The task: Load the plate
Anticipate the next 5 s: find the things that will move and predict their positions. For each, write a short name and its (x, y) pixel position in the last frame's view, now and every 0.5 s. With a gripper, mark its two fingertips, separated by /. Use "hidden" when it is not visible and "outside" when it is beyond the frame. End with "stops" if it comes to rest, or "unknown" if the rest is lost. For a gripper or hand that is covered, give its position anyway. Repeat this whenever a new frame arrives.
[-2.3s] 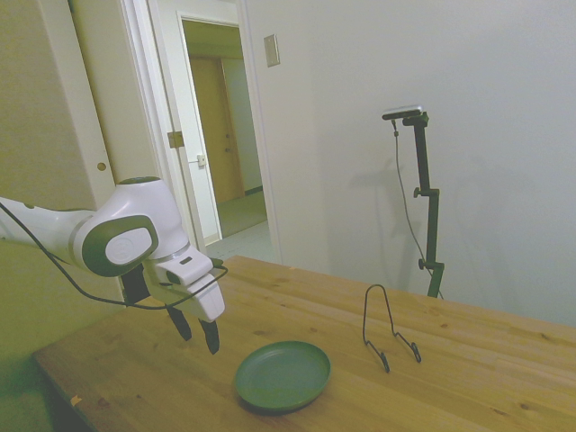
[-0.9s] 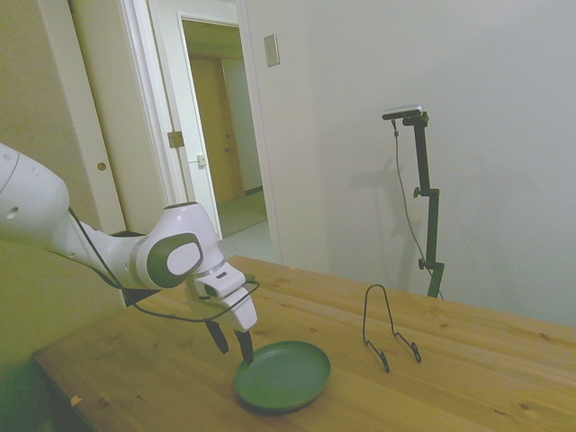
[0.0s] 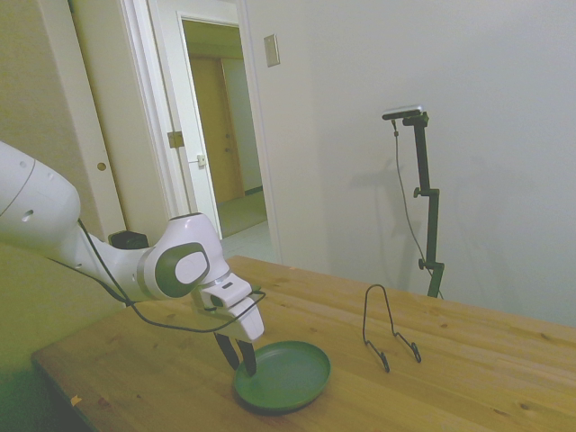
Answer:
green plate: (283, 376) (283, 375) (283, 374) (280, 353) (272, 303) (296, 291) (348, 293) (370, 289) (383, 283) (384, 276) (388, 271)
gripper: (253, 369)/(236, 362) (253, 363)/(245, 360) (252, 357)/(252, 357) (256, 312)/(256, 312) (246, 258)/(246, 258) (268, 253)/(268, 253) (323, 258)/(323, 258) (337, 246)/(337, 246) (347, 249)/(347, 249) (346, 242)/(346, 242) (352, 238)/(352, 238)

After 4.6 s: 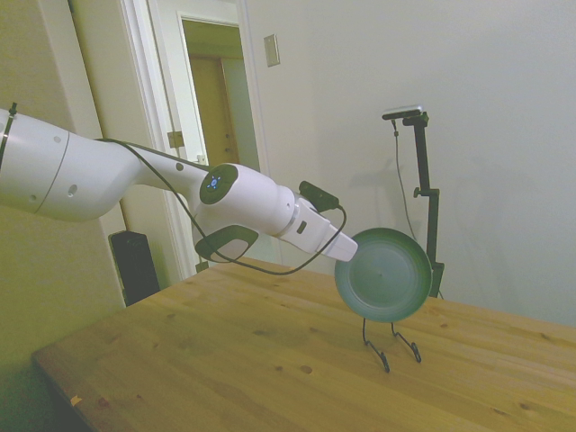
green plate: (383, 274) (389, 270) (400, 293) (395, 287) (396, 296) (396, 304) (395, 301) (394, 296) (394, 296) (395, 299) (399, 303)
gripper: (347, 243)/(347, 243) (355, 235)/(355, 235) (369, 254)/(369, 254) (367, 245)/(367, 245) (367, 258)/(367, 258) (370, 265)/(370, 265) (369, 257)/(369, 257) (368, 255)/(368, 255) (369, 256)/(369, 256) (369, 258)/(369, 258) (374, 262)/(374, 262)

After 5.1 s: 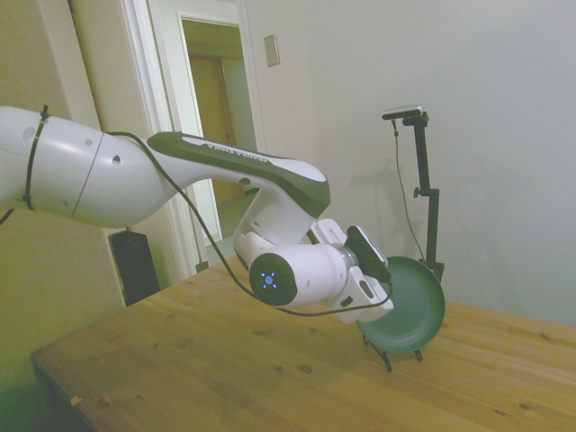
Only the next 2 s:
green plate: (400, 304) (398, 293) (392, 299) (387, 304) (382, 309)

